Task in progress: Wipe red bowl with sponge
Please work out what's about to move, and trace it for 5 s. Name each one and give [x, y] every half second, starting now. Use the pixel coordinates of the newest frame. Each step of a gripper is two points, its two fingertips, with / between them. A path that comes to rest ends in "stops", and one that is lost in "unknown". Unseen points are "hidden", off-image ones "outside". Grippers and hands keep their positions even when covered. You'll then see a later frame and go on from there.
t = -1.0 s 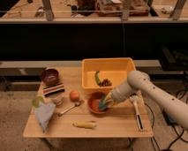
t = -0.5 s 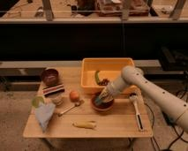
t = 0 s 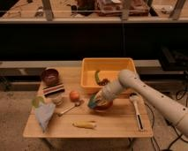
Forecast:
teal sponge: [93, 102] [97, 106] [97, 104] [98, 102] [99, 100] [94, 101] [97, 106] [105, 108] [107, 103] [100, 101] [95, 101]
robot's right gripper: [95, 103]/[94, 102] [99, 108]/[98, 107] [106, 110]/[105, 109] [109, 106]/[108, 105] [101, 101]/[100, 100] [96, 102]/[95, 102] [100, 108]/[99, 108] [107, 110]/[106, 110] [109, 105]/[108, 104] [102, 102]/[101, 101] [97, 102]/[96, 101]

